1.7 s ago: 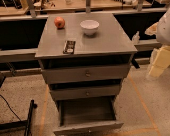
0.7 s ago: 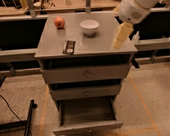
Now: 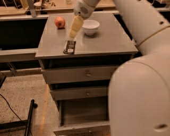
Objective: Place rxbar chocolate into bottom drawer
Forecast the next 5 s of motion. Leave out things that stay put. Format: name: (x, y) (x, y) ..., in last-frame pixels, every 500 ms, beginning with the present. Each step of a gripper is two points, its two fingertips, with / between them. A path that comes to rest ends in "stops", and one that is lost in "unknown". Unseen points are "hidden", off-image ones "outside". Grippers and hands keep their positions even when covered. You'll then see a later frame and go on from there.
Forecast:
robot gripper with yellow fingers: (70, 39)/(74, 11) (62, 36)/(68, 11) (64, 42)/(68, 18) (69, 50)/(70, 27) (72, 54)/(71, 32) (72, 54)/(71, 38) (72, 54)/(71, 41) (72, 53)/(71, 42) (72, 53)/(71, 42) (72, 53)/(72, 42) (76, 53)/(74, 40)

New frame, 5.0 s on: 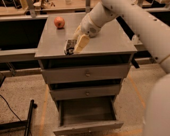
black rxbar chocolate bar: (71, 47) (74, 52) (77, 57) (87, 72) (95, 87) (97, 89) (98, 92) (98, 94) (98, 99) (98, 103) (97, 105)
robot gripper with yellow fingers: (76, 53)/(74, 40) (79, 58)/(77, 44) (82, 63)/(79, 49) (92, 78)/(89, 64) (98, 93)/(96, 78) (99, 96)/(98, 82) (100, 99)/(100, 84) (99, 101)/(100, 87) (99, 105)/(100, 92) (99, 108)/(101, 97) (98, 111)/(100, 100)

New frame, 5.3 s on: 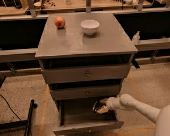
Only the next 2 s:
black rxbar chocolate bar: (98, 107) (97, 109) (97, 111) (97, 112) (99, 113)
robot gripper with yellow fingers: (98, 112)/(100, 101) (97, 114)/(99, 104) (97, 116)/(99, 106) (97, 116)/(100, 105) (99, 113)/(103, 101)

